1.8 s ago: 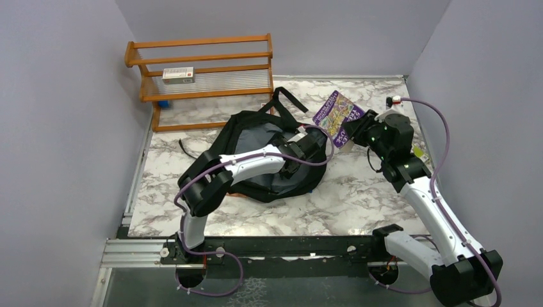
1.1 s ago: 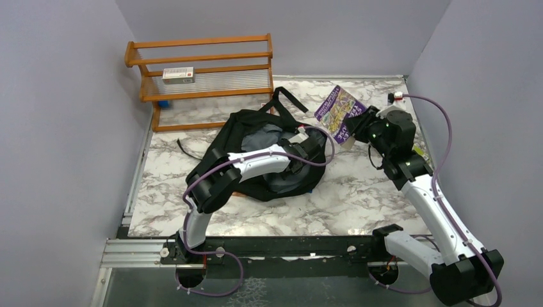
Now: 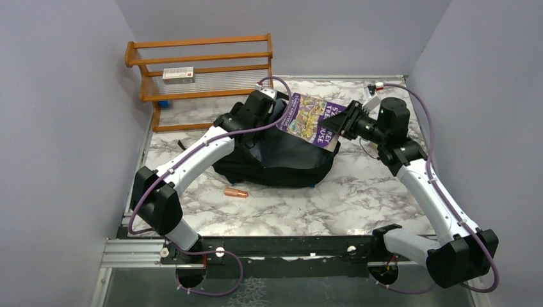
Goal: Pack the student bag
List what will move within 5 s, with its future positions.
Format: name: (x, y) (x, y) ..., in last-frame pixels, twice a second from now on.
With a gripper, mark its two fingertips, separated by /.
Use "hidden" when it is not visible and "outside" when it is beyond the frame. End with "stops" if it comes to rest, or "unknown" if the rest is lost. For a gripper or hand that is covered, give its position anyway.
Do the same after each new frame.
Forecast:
purple book: (311, 121) (304, 133) (295, 142) (285, 140) (275, 139) (273, 139) (274, 140) (276, 142) hidden hidden hidden
left gripper: (270, 127)/(275, 126) (270, 129)/(275, 127) (270, 130)/(275, 128) (271, 130)/(276, 128) (272, 130)/(277, 128) (274, 130)/(279, 129) (275, 131)/(280, 130) (276, 135)/(282, 135) (271, 139)/(281, 139) (268, 144)/(279, 145) (268, 148)/(279, 149)
right gripper: (322, 123)/(327, 130) (314, 133)/(320, 139) (304, 140)/(309, 145) (295, 137)/(300, 143) (286, 135)/(290, 141) (291, 133)/(296, 140) (312, 130)/(318, 139) (345, 127)/(357, 135) (372, 113)/(380, 129) (380, 108)/(387, 124) (371, 116)/(379, 128)

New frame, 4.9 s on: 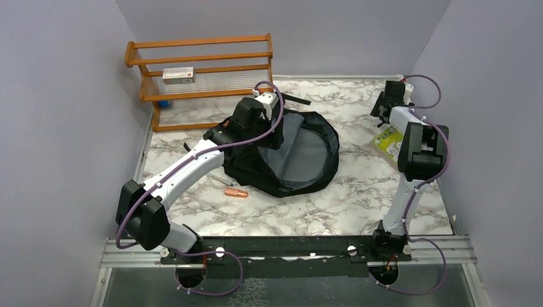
lime green book: (398, 148) (397, 155) (396, 161) (397, 163) stops
left gripper: (268, 148)/(279, 149) (269, 148)/(280, 150) (270, 148)/(281, 150) (284, 150)/(295, 149) (298, 151)/(310, 148) (306, 152)/(319, 147) (322, 143)/(335, 138) (338, 133)/(352, 128) (350, 140)/(364, 136) (355, 153)/(370, 151) (353, 157)/(368, 156)
right gripper: (372, 114)/(378, 126) (370, 122)/(381, 134) (367, 129)/(384, 141) (375, 139)/(389, 151) (383, 148)/(395, 162) (389, 161)/(402, 173) (391, 161)/(398, 176) (392, 160)/(393, 179) (392, 157)/(392, 178) (391, 154)/(391, 175) (391, 154)/(390, 171)

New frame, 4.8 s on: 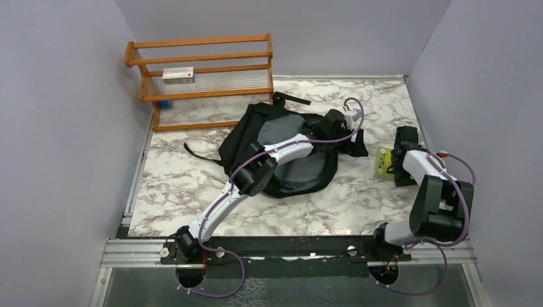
left gripper: (353, 157)/(368, 155) (352, 157)/(367, 156) (351, 158)/(367, 157) (352, 156)/(367, 155) (350, 158)/(365, 157) (348, 161)/(363, 161) (348, 160)/(362, 160) (343, 149)/(359, 149) (342, 148)/(357, 148) (336, 151)/(351, 151) (326, 148)/(340, 148)
right gripper: (391, 154)/(389, 171) (392, 154)/(390, 171) (391, 153)/(390, 171) (389, 150)/(392, 169) (395, 149)/(395, 167) (394, 150)/(392, 165) (392, 144)/(401, 160) (388, 142)/(401, 159) (386, 133)/(398, 148) (373, 138)/(385, 148) (361, 153)/(372, 163)

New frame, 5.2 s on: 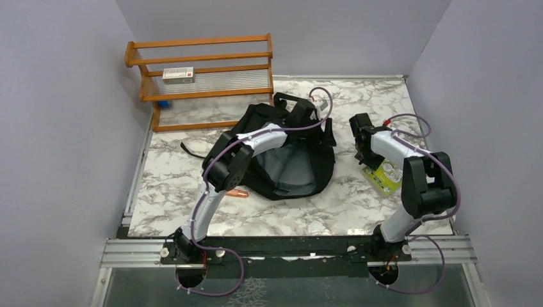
lime green book: (389, 173) (389, 171) (389, 171) (387, 176) (385, 184) (384, 192) (383, 195) (380, 192) (361, 182) (356, 180) (356, 179)
left gripper: (322, 146)/(336, 146) (323, 142)/(338, 141) (325, 144)/(340, 144) (325, 146)/(340, 146) (324, 147)/(339, 147) (323, 148)/(338, 148) (324, 150)/(339, 151) (329, 152)/(343, 153) (337, 161)/(351, 162) (339, 165)/(354, 166) (341, 165)/(356, 167)
right gripper: (356, 158)/(367, 169) (377, 133)/(392, 142) (380, 130)/(395, 141) (379, 135)/(394, 148) (378, 150)/(392, 164) (377, 166)/(389, 183) (384, 181)/(390, 199) (389, 176)/(392, 197) (373, 171)/(379, 193) (375, 165)/(384, 188) (370, 168)/(381, 187)

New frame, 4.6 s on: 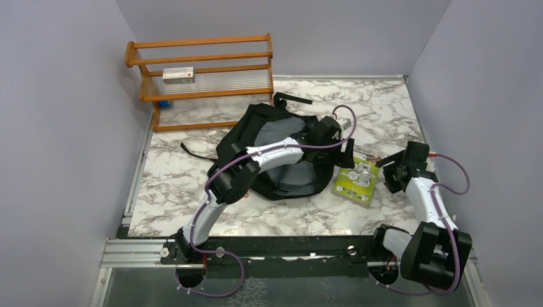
lime green book: (356, 180) (356, 179) (355, 177) (353, 169) (353, 166) (355, 164) (357, 162) (358, 161) (365, 164) (357, 142) (320, 124)
left gripper: (339, 166)/(355, 167) (341, 165)/(357, 167) (342, 163)/(357, 166) (339, 158)/(355, 161) (338, 157)/(352, 159) (337, 156)/(350, 159) (339, 157)/(350, 161) (342, 160)/(351, 163) (350, 162)/(357, 166) (343, 142)/(348, 145) (306, 128)/(311, 131)
right gripper: (377, 164)/(386, 186) (369, 169)/(380, 187) (362, 172)/(374, 187) (363, 167)/(372, 178) (364, 165)/(371, 175) (366, 166)/(371, 175) (368, 167)/(372, 175) (369, 168)/(373, 175) (381, 163)/(387, 176) (385, 148)/(398, 163) (358, 121)/(377, 136)

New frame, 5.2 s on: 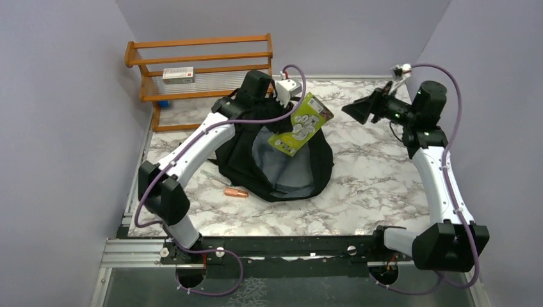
lime green book: (300, 124) (290, 140) (290, 144) (292, 146) (296, 147) (313, 137) (328, 129) (341, 132) (354, 134) (353, 138) (348, 141)
left gripper: (287, 128)/(292, 131) (268, 142)/(273, 147) (269, 147)/(274, 151) (269, 149)/(277, 152) (264, 149)/(280, 146) (264, 140)/(278, 140) (266, 133)/(277, 136) (275, 150)/(286, 153) (284, 168)/(295, 170) (283, 166)/(293, 168) (279, 160)/(287, 162)
right gripper: (342, 109)/(362, 123) (314, 107)/(315, 130) (306, 119)/(308, 142) (310, 130)/(307, 143) (311, 135)/(309, 142) (324, 129)/(326, 136) (335, 124)/(341, 131) (348, 128)/(353, 138) (361, 133)/(366, 144) (361, 136)/(366, 147) (357, 139)/(362, 149)

